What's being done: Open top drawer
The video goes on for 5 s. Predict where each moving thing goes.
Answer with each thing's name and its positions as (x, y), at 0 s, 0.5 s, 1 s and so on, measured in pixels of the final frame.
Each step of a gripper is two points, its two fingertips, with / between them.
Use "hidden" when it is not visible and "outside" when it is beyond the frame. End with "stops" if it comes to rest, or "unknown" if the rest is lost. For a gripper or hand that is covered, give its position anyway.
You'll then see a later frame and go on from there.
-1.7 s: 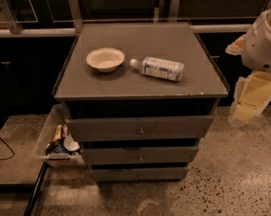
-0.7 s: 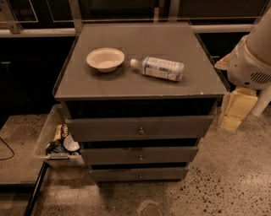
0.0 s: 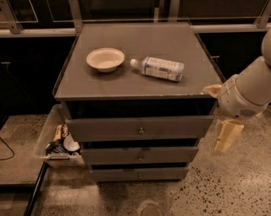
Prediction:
robot gripper: (203, 90)/(219, 153) (199, 95)/(216, 157) (195, 99)/(211, 158) (191, 103)/(206, 158) (184, 104)/(198, 156) (178, 105)/(191, 155) (174, 108)/(188, 154) (173, 109)/(188, 156) (172, 109)/(187, 155) (172, 112)/(182, 147) (171, 115)/(178, 140)

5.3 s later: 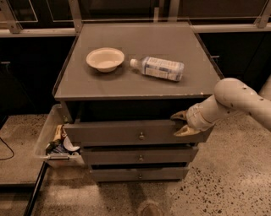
grey top drawer: (139, 113) (139, 119) (139, 117) (139, 118) (139, 118) (140, 124) (140, 136) (140, 136) (140, 135) (140, 136) (140, 139)
robot gripper: (171, 117)/(174, 135) (173, 125)/(176, 141) (172, 123)/(175, 138) (172, 124)/(177, 144) (174, 124)/(187, 161) (181, 132)/(187, 160) (188, 149)/(193, 163) (189, 150)/(194, 165) (191, 148)/(196, 169) (194, 149)/(200, 175) (197, 153)/(202, 176)

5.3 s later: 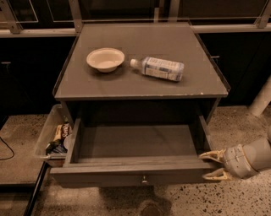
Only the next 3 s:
robot gripper: (199, 157)/(203, 177) (201, 162)/(207, 184) (201, 162)/(213, 192) (199, 148)/(217, 190) (197, 133)/(222, 188) (196, 115)/(227, 181) (201, 92)/(233, 160)

